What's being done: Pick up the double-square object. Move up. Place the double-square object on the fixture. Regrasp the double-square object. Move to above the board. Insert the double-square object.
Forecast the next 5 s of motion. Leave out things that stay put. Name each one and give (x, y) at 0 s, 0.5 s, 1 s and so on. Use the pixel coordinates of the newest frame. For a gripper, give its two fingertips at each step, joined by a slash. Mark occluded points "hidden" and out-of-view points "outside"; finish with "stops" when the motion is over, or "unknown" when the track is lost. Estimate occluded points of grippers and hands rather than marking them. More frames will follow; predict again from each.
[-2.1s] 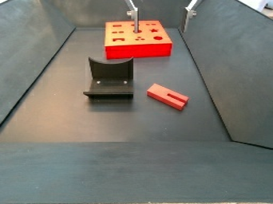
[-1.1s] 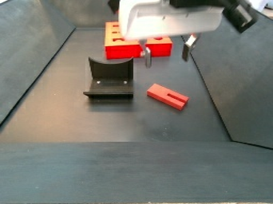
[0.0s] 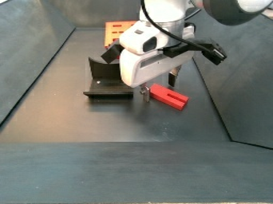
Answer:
red slotted double-square block: (168, 97) (169, 97) (168, 97) (168, 94) (170, 83) (172, 69) (177, 46) (169, 35) (142, 39) (120, 39) (108, 34)
gripper: (148, 98)/(169, 85) (154, 95)/(164, 89) (155, 94)/(164, 89) (154, 95)/(163, 89) (154, 81)/(164, 75) (155, 67)/(166, 61) (158, 44)/(169, 39) (152, 32)/(165, 29) (129, 35)/(145, 35) (112, 35)/(127, 37) (100, 24)/(116, 26)

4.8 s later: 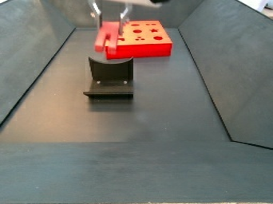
red slotted double-square block: (108, 37) (108, 31) (109, 30) (111, 34) (112, 51) (111, 72) (110, 73) stops
gripper: (103, 32)/(119, 34) (100, 20)/(117, 22) (101, 19)/(117, 19) (101, 19)/(118, 19) (104, 41)/(119, 40) (103, 64)/(117, 64) (98, 66)/(122, 66) (91, 52)/(123, 52) (87, 29)/(122, 28) (89, 5)/(124, 3) (89, 7)/(124, 4)

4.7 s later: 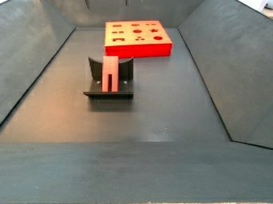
red slotted double-square block: (110, 74) (110, 74) (110, 74) (110, 74) (110, 74) (110, 74) (110, 74) (110, 74) (111, 71) (111, 66) (110, 47)
gripper: (89, 5)/(125, 3) (89, 8)/(125, 4) (89, 9)/(125, 5) (89, 8)/(126, 5) (89, 6)/(127, 4) (90, 11)/(128, 8) (96, 40)/(130, 36) (97, 60)/(129, 57) (97, 69)/(127, 67) (105, 68)/(119, 67) (103, 43)/(118, 42)

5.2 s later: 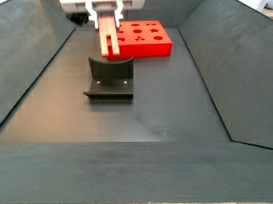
red slotted double-square block: (108, 36) (104, 8) hidden hidden hidden hidden hidden hidden hidden hidden hidden
gripper: (101, 31)/(117, 30) outside outside outside outside outside outside outside outside outside outside

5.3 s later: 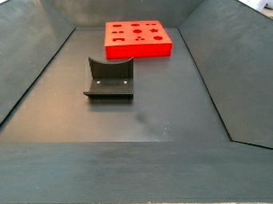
red slotted double-square block: hidden (110, 1) (113, 9) (116, 14) (113, 17) (117, 17) (119, 17) (120, 17) (120, 17) (119, 16) (117, 16)
gripper: outside outside (107, 3)/(118, 4) (111, 9)/(122, 10) (108, 13)/(119, 13) (112, 12)/(122, 13) (109, 12)/(119, 13) (110, 13)/(120, 14) (115, 13)/(125, 13) (113, 11)/(123, 11) (110, 11)/(120, 11)

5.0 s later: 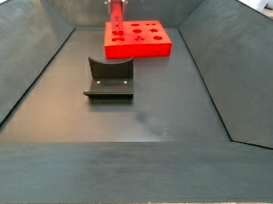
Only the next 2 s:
red slotted double-square block: (117, 16) (116, 17) (117, 18) (114, 20) (111, 24)
red board with shaped holes: (138, 39) (138, 39) (137, 39) (135, 40) (132, 43)
gripper: (110, 11)/(120, 11) (112, 13)/(122, 13) (111, 14)/(121, 14) (108, 14)/(118, 14) (105, 19)/(115, 19)

